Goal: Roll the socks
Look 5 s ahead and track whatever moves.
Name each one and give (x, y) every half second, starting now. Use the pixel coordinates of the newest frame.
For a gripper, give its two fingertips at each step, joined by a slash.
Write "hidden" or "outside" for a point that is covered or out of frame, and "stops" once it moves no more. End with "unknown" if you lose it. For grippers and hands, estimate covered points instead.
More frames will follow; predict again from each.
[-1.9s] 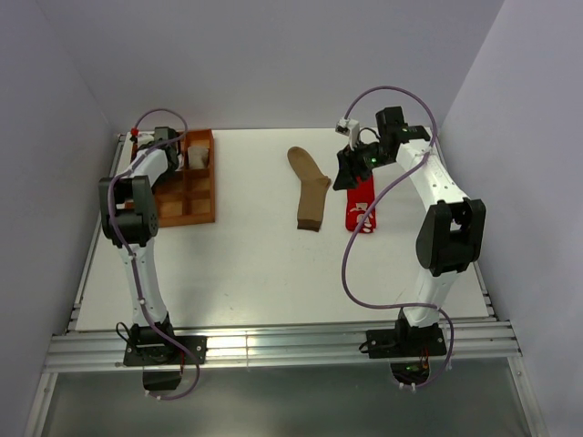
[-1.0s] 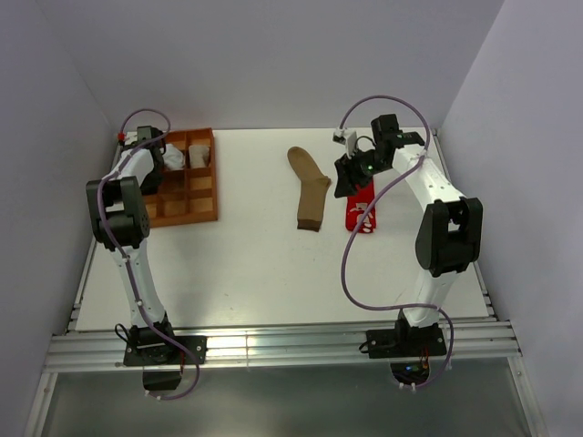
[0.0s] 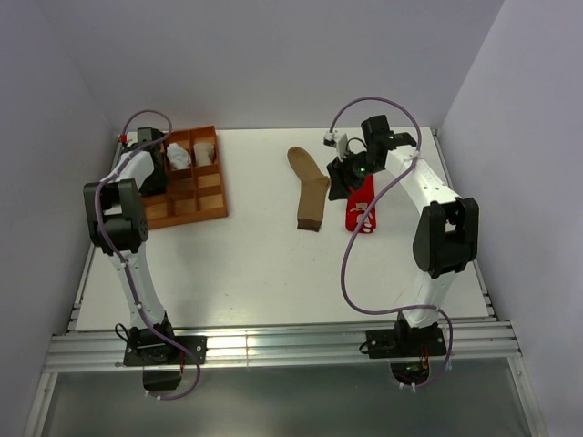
brown sock: (310, 187) (310, 187) (310, 187) (310, 187) (310, 187) (310, 187) (308, 183) (309, 203) (312, 234) (314, 231) (315, 230)
robot's left gripper: (146, 196)/(158, 189) (146, 189)/(160, 183) (138, 176)/(152, 170) (174, 149)/(191, 142) (185, 155)/(202, 148) (184, 153)/(202, 146) (195, 156)/(213, 151) (214, 179)/(230, 176) (274, 230)/(282, 232) (306, 253)/(316, 260) (308, 255)/(317, 263)
robot's right gripper: (329, 199)/(336, 189) (327, 199)/(334, 189) (330, 201)/(338, 190) (320, 235)/(326, 220) (315, 234)/(319, 218) (312, 232)/(315, 217) (307, 224)/(308, 216) (312, 246)/(312, 245) (314, 276)/(314, 276) (318, 275)/(318, 274) (319, 271)/(319, 271)

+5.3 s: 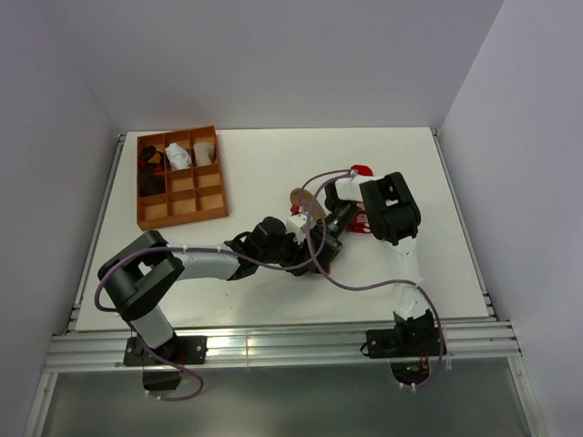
robot's left gripper: (307, 259)/(315, 266) (295, 264)/(303, 270) (302, 259)/(309, 265) (305, 258)/(312, 264) (306, 262)/(311, 268) (310, 263)/(315, 269) (313, 261)/(317, 267) (315, 261)/(315, 262) (318, 257)/(318, 257) (316, 256)/(316, 256) (312, 257)/(312, 257)
robot's right gripper: (319, 271)/(319, 271) (320, 271)/(320, 271) (320, 271)/(321, 271) (321, 271)/(321, 271) (321, 271)/(321, 271) (321, 270)/(321, 270) (321, 270)/(321, 270) (321, 270)/(321, 270) (321, 260)/(323, 260) (335, 241)/(338, 239) (346, 243)/(350, 235)

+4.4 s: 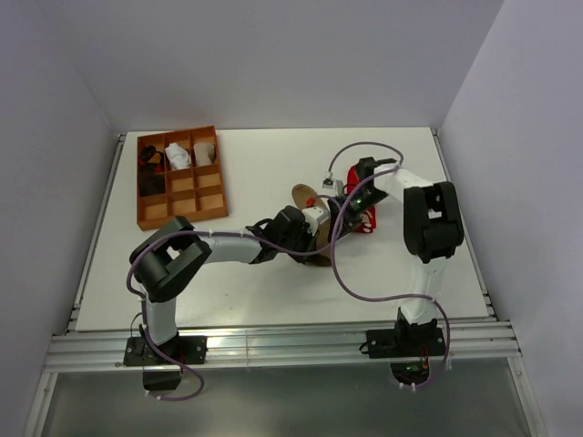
robot's left gripper: (317, 256)/(317, 256) (311, 257)/(311, 257) (315, 260)/(315, 260) (315, 261)/(315, 261) (314, 262)/(314, 262) (314, 262)/(314, 262) (311, 261)/(311, 261) (296, 259)/(304, 258) (281, 250)/(290, 249) (301, 252)/(313, 257) (313, 262)/(323, 269)
robot's right gripper: (329, 241)/(332, 240) (347, 242)/(351, 237) (327, 274)/(328, 262) (326, 279)/(325, 268) (322, 278)/(322, 267) (320, 272)/(319, 261) (316, 262)/(316, 259) (320, 264)/(320, 262) (322, 267)/(322, 266) stops

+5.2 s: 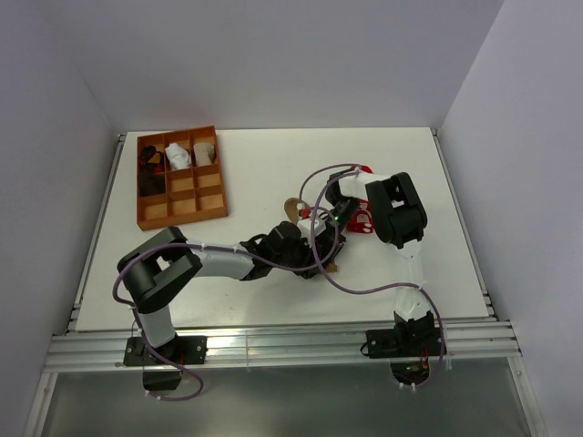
brown sock: (313, 234) (314, 235) (317, 237) (315, 238) (313, 240) (312, 240) (311, 240) (311, 242) (311, 247) (318, 245) (323, 246)
robot's left gripper: (314, 263)/(323, 270) (319, 265)/(319, 265) (318, 265)/(318, 265) (311, 270)/(311, 270) (308, 271)/(308, 271) (305, 273)/(305, 273) (305, 273)/(305, 273) (299, 272)/(304, 270) (280, 255)/(286, 252) (297, 246)/(304, 247) (320, 259)/(327, 263)
robot's right gripper: (323, 267)/(324, 267) (323, 268)/(324, 268) (339, 239)/(342, 235) (334, 265)/(337, 247) (322, 286)/(320, 267) (317, 281)/(315, 265) (312, 283)/(309, 270) (311, 276)/(310, 272) (320, 281)/(319, 278) (329, 271)/(330, 271) (330, 274)/(330, 273)

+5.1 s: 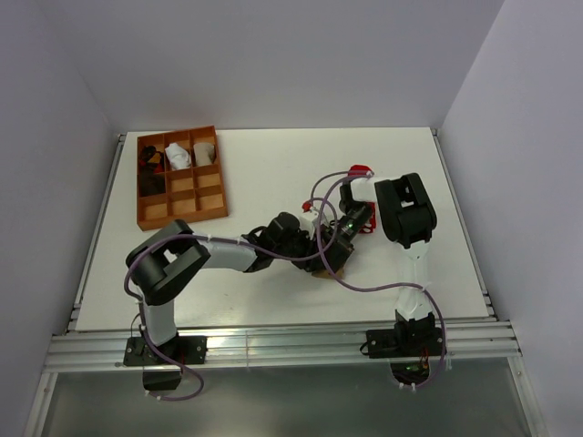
brown sock: (324, 246) (331, 247) (335, 250) (339, 252) (337, 258) (329, 267) (322, 263) stops
robot's left gripper: (322, 262)/(328, 266) (327, 264)/(333, 269) (333, 270)/(334, 270) (337, 270)/(337, 270) (335, 275)/(335, 275) (327, 283)/(327, 283) (319, 281)/(319, 281) (320, 282)/(320, 282) (320, 281)/(320, 281) (318, 281)/(318, 281) (307, 267)/(312, 266)
robot's right gripper: (330, 273)/(330, 273) (335, 274)/(336, 273) (338, 276)/(339, 275) (339, 260)/(343, 257) (344, 253)/(346, 251) (344, 246)/(346, 244) (342, 265)/(345, 256) (334, 290)/(333, 273) (330, 296)/(327, 279) (325, 289)/(324, 285) (324, 288)/(323, 283)

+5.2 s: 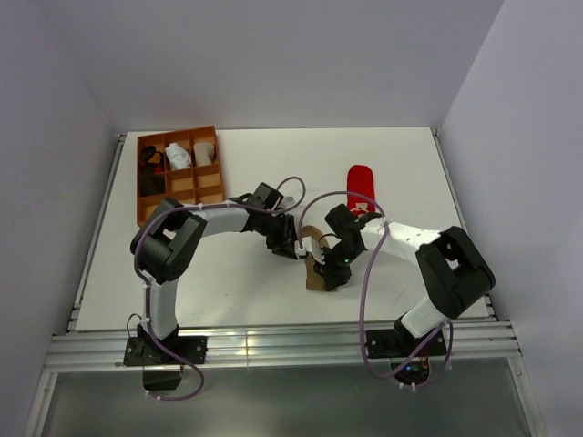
brown sock: (319, 259) (320, 259) (322, 259) (323, 259) (324, 260) (324, 263) (322, 271) (321, 272) (319, 272) (317, 270) (315, 269)
robot's left gripper: (298, 257)/(302, 256) (284, 241)/(289, 240) (310, 262)/(320, 269) (319, 271)/(326, 279) (325, 279)/(325, 279) (324, 280)/(324, 280) (319, 288)/(319, 288) (316, 288)/(316, 288) (315, 288)/(315, 288) (313, 288)/(313, 288) (300, 256)/(308, 255)
robot's right gripper: (326, 289)/(326, 285) (329, 283)/(329, 282) (329, 283)/(329, 282) (329, 282)/(330, 282) (331, 283)/(332, 282) (334, 264)/(337, 259) (344, 263)/(347, 250) (337, 298)/(334, 277) (328, 303)/(323, 282) (321, 295)/(319, 288) (318, 291)/(317, 285)

